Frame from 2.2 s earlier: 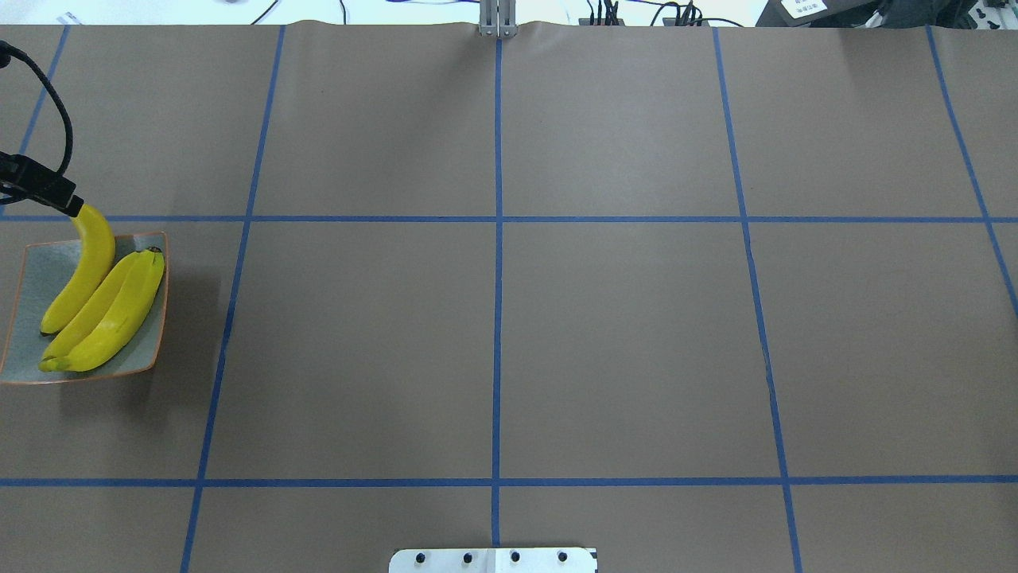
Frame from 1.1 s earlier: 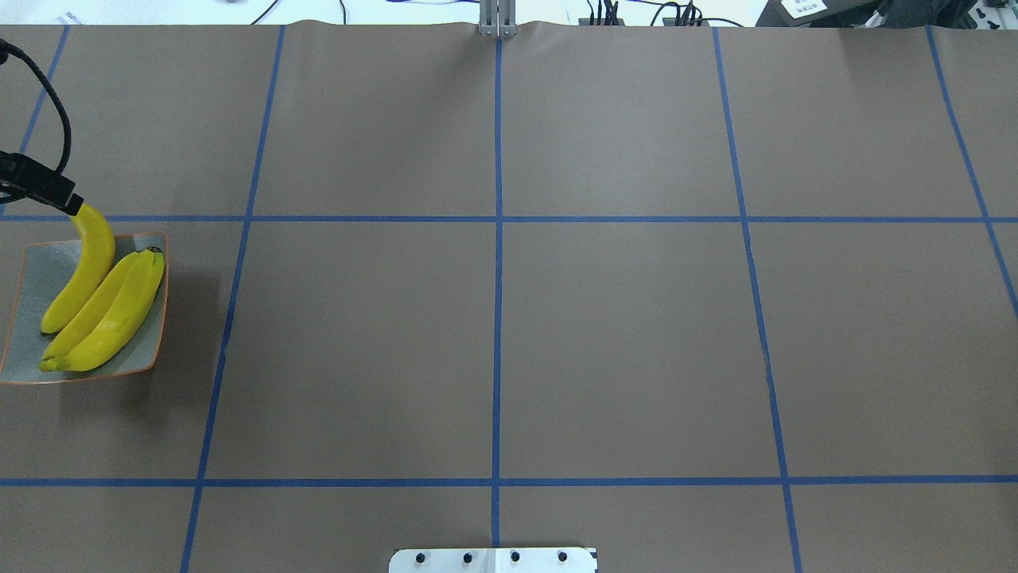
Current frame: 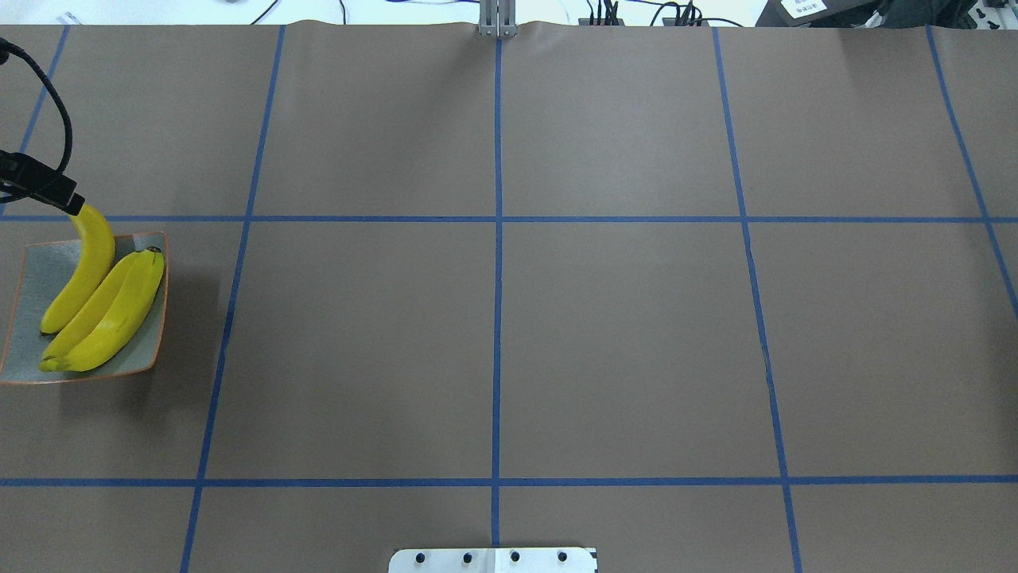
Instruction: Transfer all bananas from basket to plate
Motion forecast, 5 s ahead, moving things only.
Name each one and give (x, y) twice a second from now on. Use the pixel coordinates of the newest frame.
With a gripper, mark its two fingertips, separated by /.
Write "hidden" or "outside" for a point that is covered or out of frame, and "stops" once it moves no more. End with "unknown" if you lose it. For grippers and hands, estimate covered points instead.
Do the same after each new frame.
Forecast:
yellow banana: hidden hidden hidden (951, 125) (815, 140) (729, 155) (649, 167) (603, 177) (581, 181) (563, 164) (546, 163)
robot's left gripper: outside/(69, 209) (26, 170)/(103, 180) (159, 165)/(234, 159) (302, 177)/(367, 150) (383, 148)/(441, 103) (422, 130)/(475, 73) (455, 130)/(509, 71) (469, 130)/(523, 70) (485, 141)/(539, 77) (491, 141)/(543, 73) (499, 137)/(548, 59)
robot's right gripper: outside outside outside (926, 136)/(955, 138) (759, 162)/(787, 169) (664, 176)/(692, 186) (615, 162)/(644, 174) (581, 185)/(613, 197) (563, 193)/(594, 204) (544, 173)/(575, 184) (524, 176)/(554, 190)

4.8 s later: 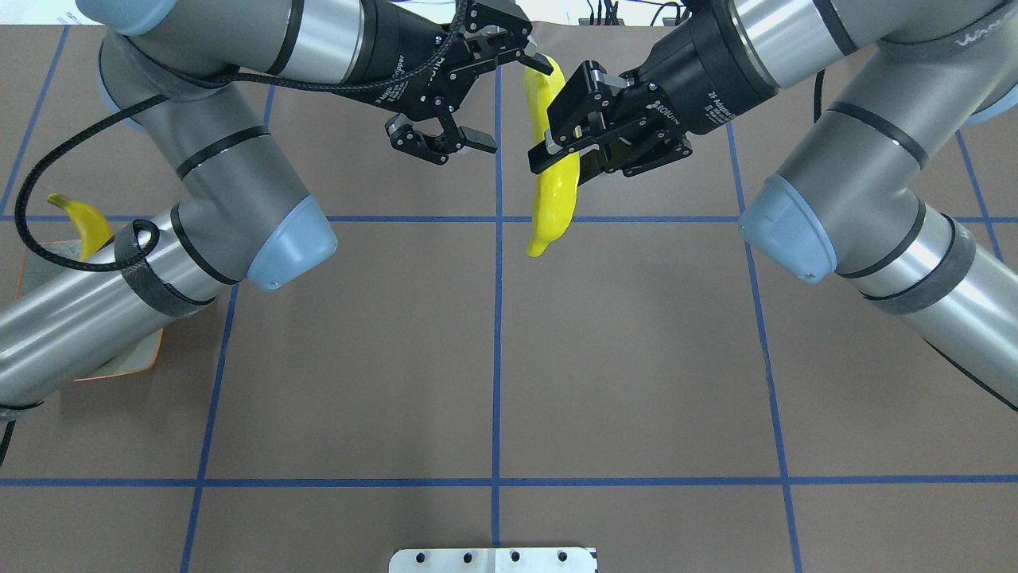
yellow banana: (552, 156) (539, 172) (521, 172) (507, 171) (508, 172) (511, 172) (510, 173) (509, 174) (512, 175) (491, 177) (395, 176)
robot's left gripper: (493, 140)/(544, 68) (503, 135)/(549, 55) (503, 137)/(549, 60) (509, 137)/(551, 68) (492, 152)/(531, 89) (495, 154)/(534, 91) (503, 154)/(540, 95) (514, 148)/(548, 94) (522, 139)/(544, 105) (511, 142)/(532, 110) (383, 143)/(401, 117)
robot's right gripper: (532, 168)/(563, 181) (519, 183)/(548, 198) (500, 177)/(528, 195) (485, 182)/(514, 200) (491, 182)/(518, 201) (492, 182)/(519, 201) (490, 182)/(517, 202) (489, 184)/(516, 204) (486, 179)/(522, 206) (499, 159)/(553, 203) (572, 141)/(618, 186)

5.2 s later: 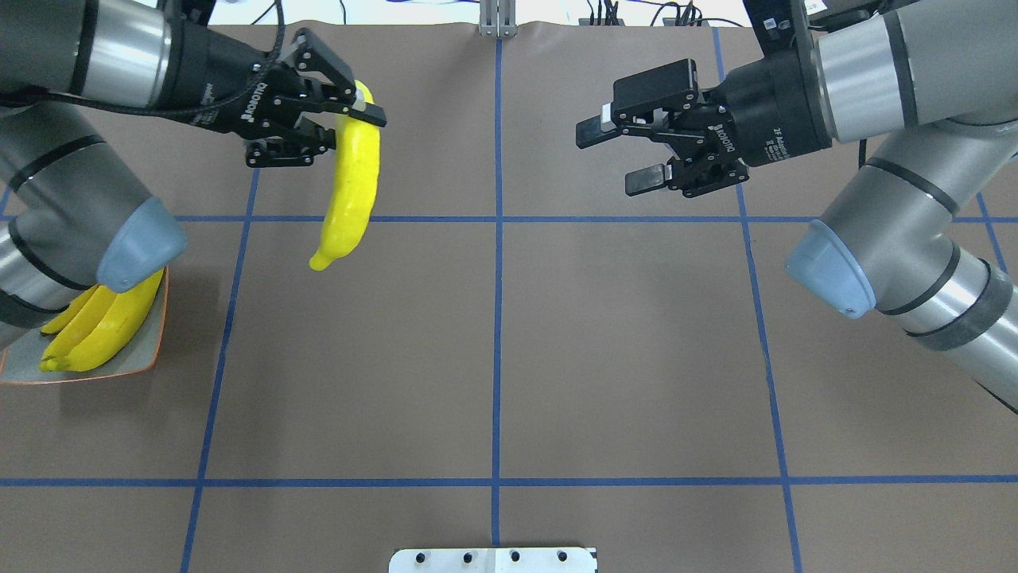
yellow banana: (352, 175) (222, 210) (79, 221) hidden (10, 283) (17, 289) (25, 293) stops
robot's left gripper: (321, 160)/(337, 137) (179, 195)/(195, 181) (68, 202)/(91, 195) outside/(10, 225) outside/(12, 252) (1, 278)/(33, 272) (15, 279)/(47, 274) (16, 277)/(48, 273) (10, 277)/(52, 273) (7, 272)/(63, 267) (1, 261)/(67, 256)
robot's right gripper: (606, 133)/(649, 178) (725, 132)/(761, 166) (826, 131)/(863, 154) (856, 138)/(895, 159) (858, 141)/(898, 162) (857, 140)/(896, 161) (858, 139)/(897, 160) (859, 138)/(898, 159) (861, 136)/(900, 157) (866, 135)/(905, 156) (875, 139)/(913, 160)

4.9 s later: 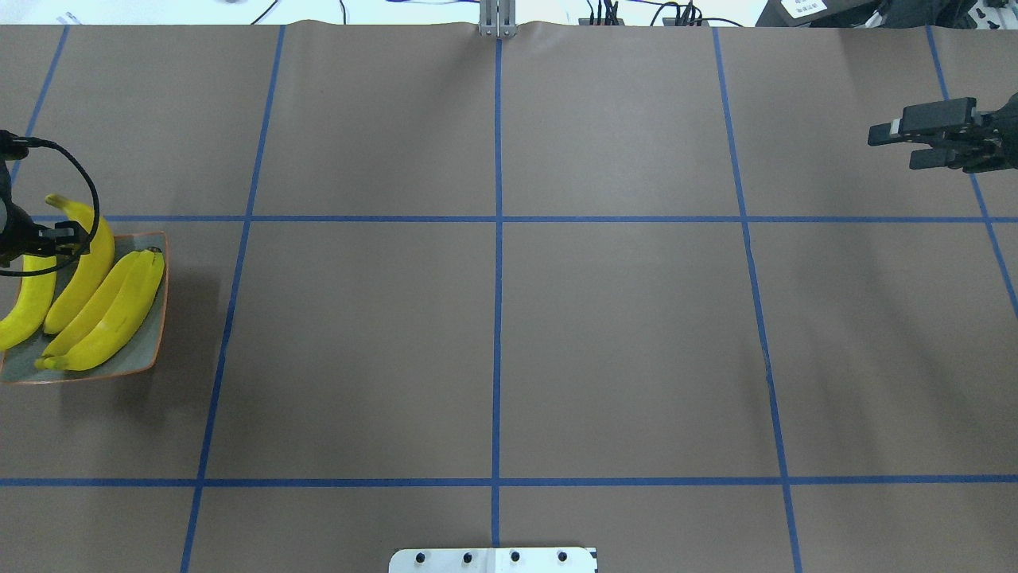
robot's left gripper: (1, 263)/(66, 258) outside/(59, 234) outside outside outside outside outside outside outside stops
robot's right gripper: (871, 137)/(910, 159) (931, 153)/(972, 168) (1015, 160)/outside outside outside outside outside outside stops

